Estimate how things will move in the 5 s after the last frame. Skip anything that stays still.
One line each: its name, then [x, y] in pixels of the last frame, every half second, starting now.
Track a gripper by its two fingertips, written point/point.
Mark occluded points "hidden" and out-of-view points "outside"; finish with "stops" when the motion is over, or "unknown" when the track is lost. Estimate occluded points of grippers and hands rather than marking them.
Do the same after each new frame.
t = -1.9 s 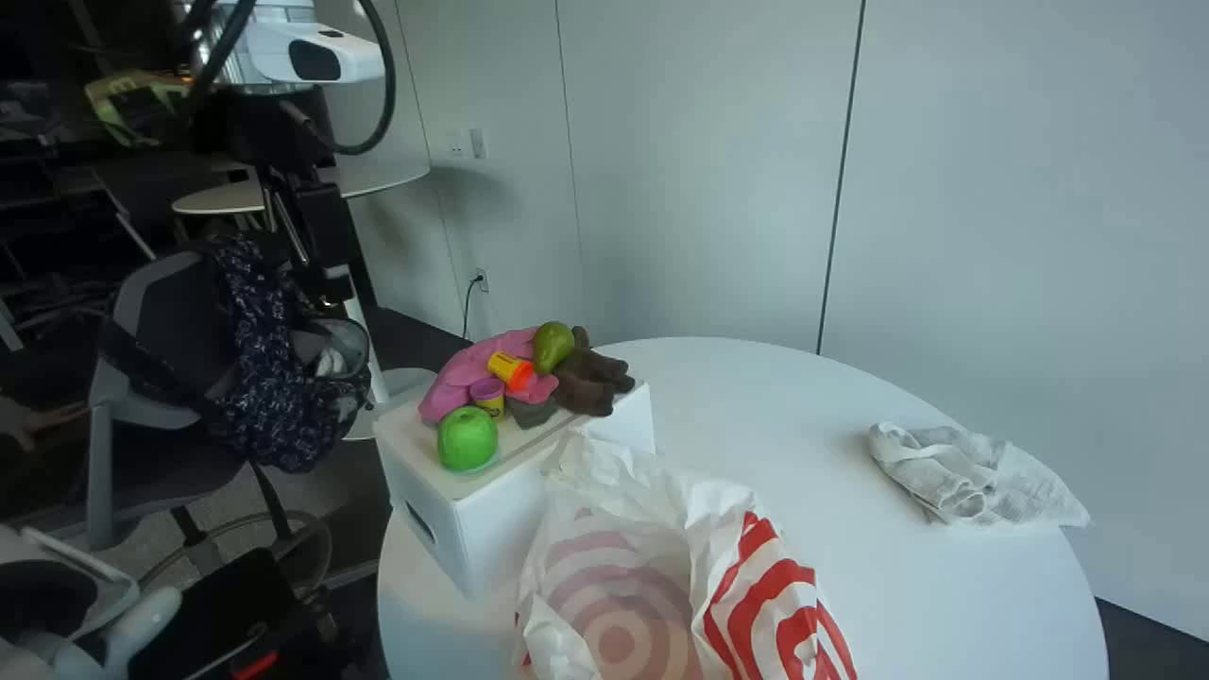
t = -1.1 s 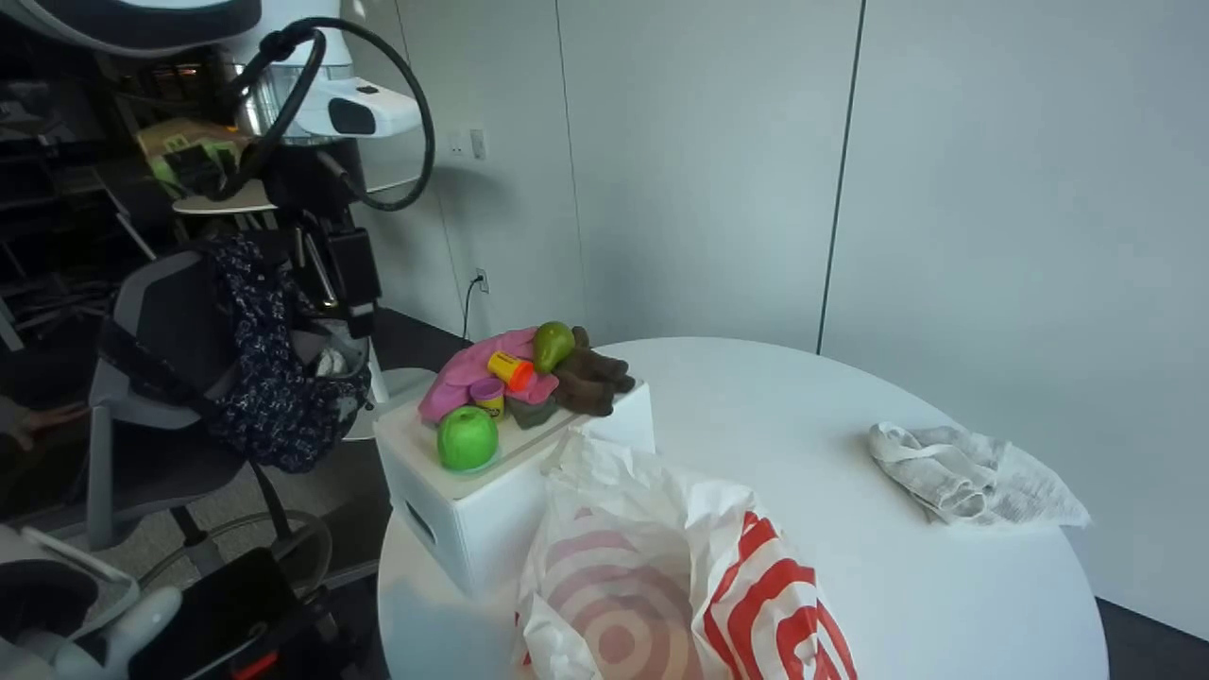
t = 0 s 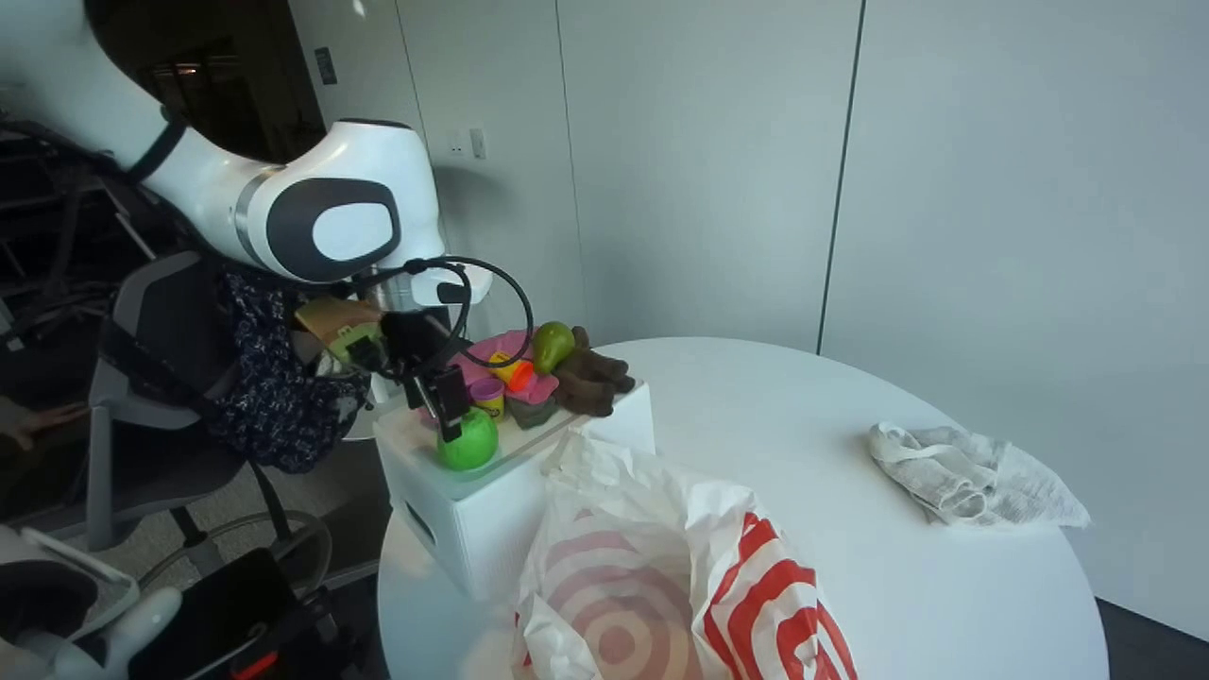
green apple: [467, 438] [469, 440] [474, 437] [488, 421] [523, 467] [564, 562] [623, 646] [666, 666] [677, 659] stops
gripper: [458, 436]/[425, 407] [477, 448]/[443, 423] [492, 451]/[461, 432] [501, 435]/[475, 412] [530, 486]/[513, 455] [563, 584]/[552, 548] [612, 620]/[603, 582] [571, 601]/[566, 564] [504, 423]/[489, 399] [490, 338]/[461, 321] [521, 369]/[484, 354]

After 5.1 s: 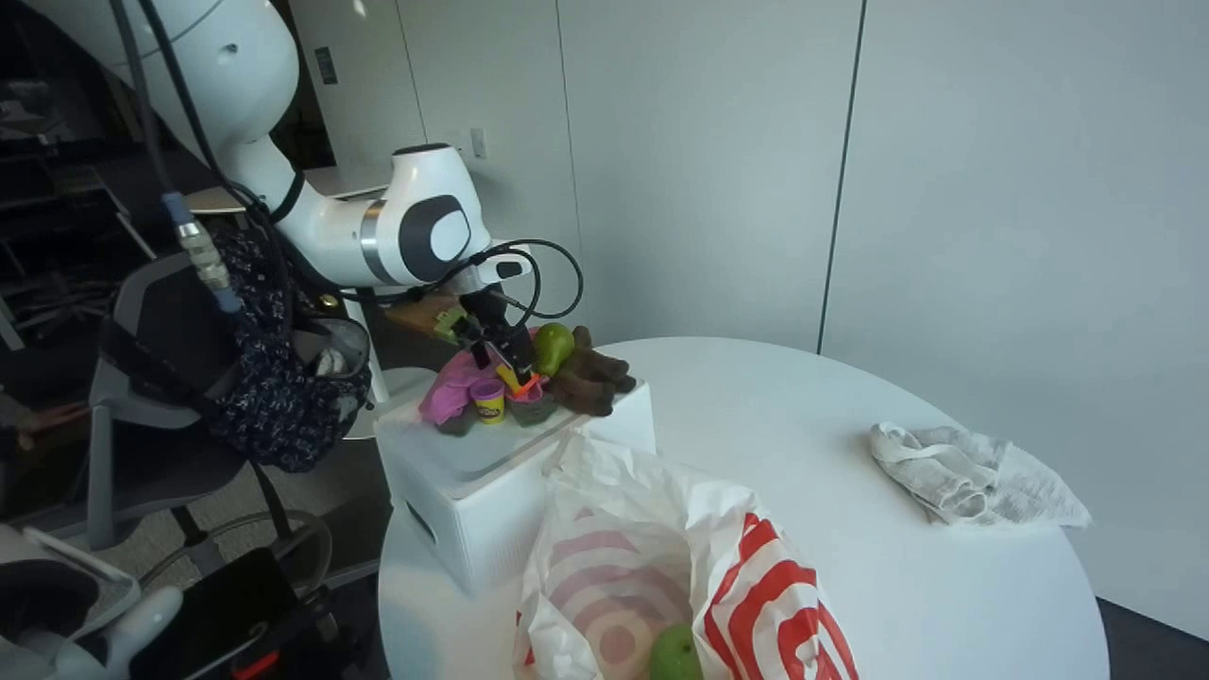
yellow tub with orange lid: [518, 380] [527, 382] [533, 377] [534, 375] [534, 376] [536, 375] [538, 374] [538, 374] [544, 373] stops
gripper: [528, 381]/[490, 366] [535, 382]/[499, 372] [532, 384]/[518, 381] [535, 384]/[515, 379] [559, 370]/[521, 360] [577, 379]/[541, 368] [563, 375]/[528, 361] [547, 376]/[512, 363] [559, 377]/[525, 368] [559, 381]/[542, 377] [556, 376]/[540, 372]

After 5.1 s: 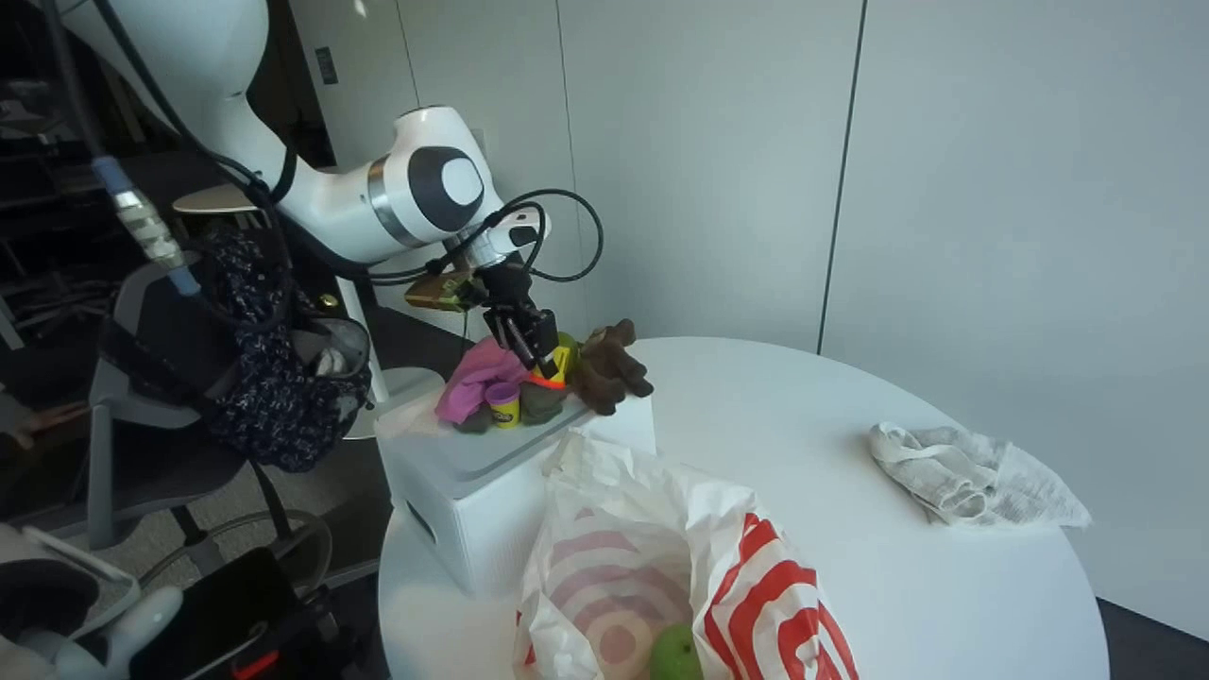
yellow tub with orange lid: [550, 366] [527, 460] [565, 553] [618, 629] [633, 665] stops
gripper: [556, 375]/[541, 371] [518, 457]/[508, 451] [557, 586]/[550, 571] [597, 611]/[590, 593] [542, 486]/[532, 461] [474, 340]/[454, 327] [478, 337]/[443, 329] [500, 363]/[458, 366] [494, 357]/[475, 361] [501, 346]/[494, 346] [521, 286]/[512, 285]

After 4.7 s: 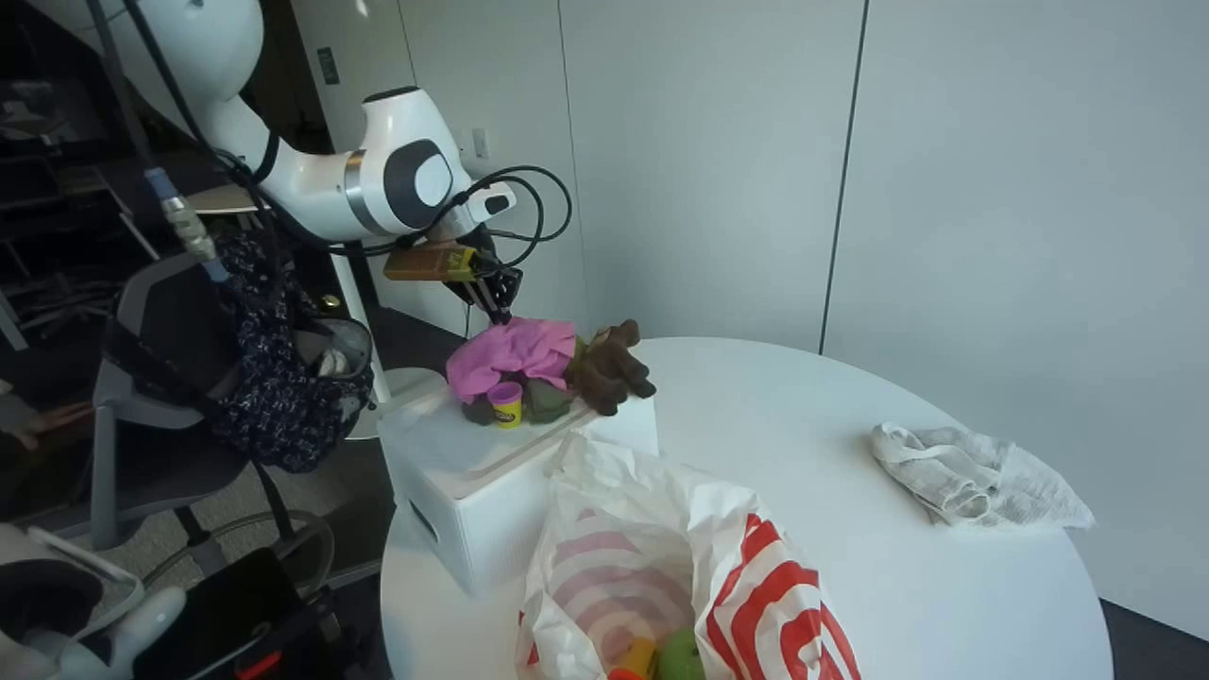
pink cloth: [510, 355] [502, 363] [503, 364] [509, 373] [519, 358] [529, 338] [532, 254] [530, 250] [473, 378] [440, 528] [525, 547]
red plush vegetable with green leaves: [525, 387] [520, 389] [520, 390] [524, 394] [532, 382] [540, 364] [542, 282] [536, 290] [462, 433] [412, 586] [502, 601]
gripper: [511, 320]/[502, 320] [516, 281]/[507, 280] [516, 341]/[482, 336] [542, 377]/[502, 376] [537, 377]/[522, 377] [539, 342]/[533, 341] [535, 252]/[528, 250] [541, 245]/[535, 243] [460, 374]/[458, 371] [431, 526]/[431, 520] [530, 564]/[526, 559]

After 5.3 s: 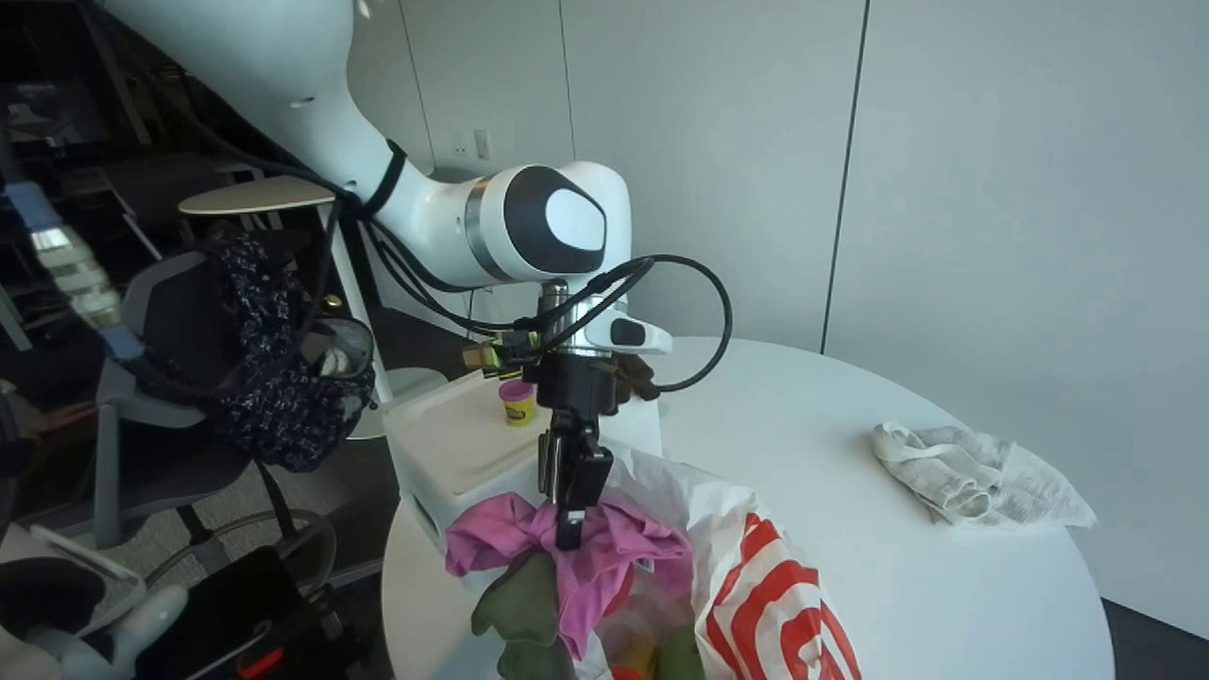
pink cloth: [571, 557] [594, 557] [635, 562] [627, 590] [620, 603] stops
red plush vegetable with green leaves: [550, 608] [571, 605] [620, 611] [618, 638] stops
gripper: [570, 551]/[565, 547] [597, 552]/[592, 547] [649, 566]/[642, 562] [649, 576]/[643, 572] [635, 615]/[624, 606] [595, 477]/[564, 472] [515, 331]/[483, 326] [531, 341]/[496, 328] [531, 376]/[496, 360] [534, 394]/[499, 377] [540, 407]/[512, 394]

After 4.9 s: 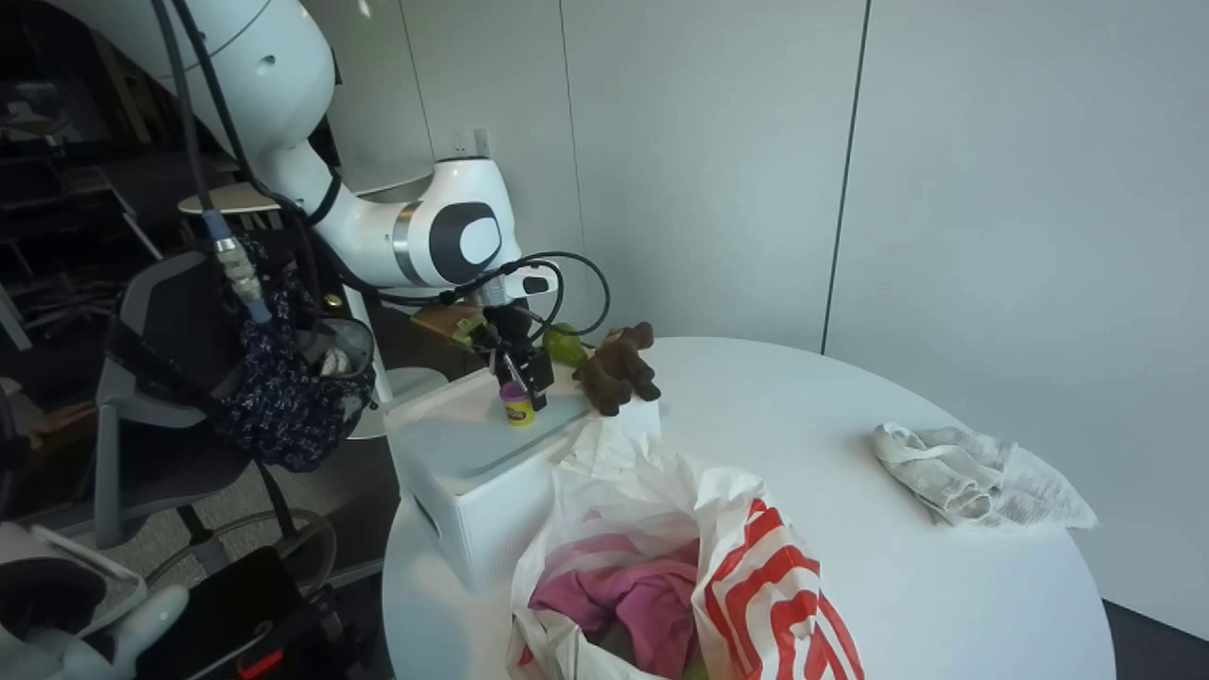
yellow tub with purple lid: [518, 402] [536, 391] [568, 442] [607, 524] [647, 607] [652, 618] stops
gripper: [541, 407]/[510, 392] [548, 397]/[529, 389] [589, 405]/[573, 397] [630, 571]/[619, 551] [650, 586]/[636, 550] [618, 398]/[599, 376] [612, 366]/[580, 348] [629, 385]/[595, 362] [624, 395]/[598, 378] [597, 383]/[592, 378] [591, 361]/[588, 359]

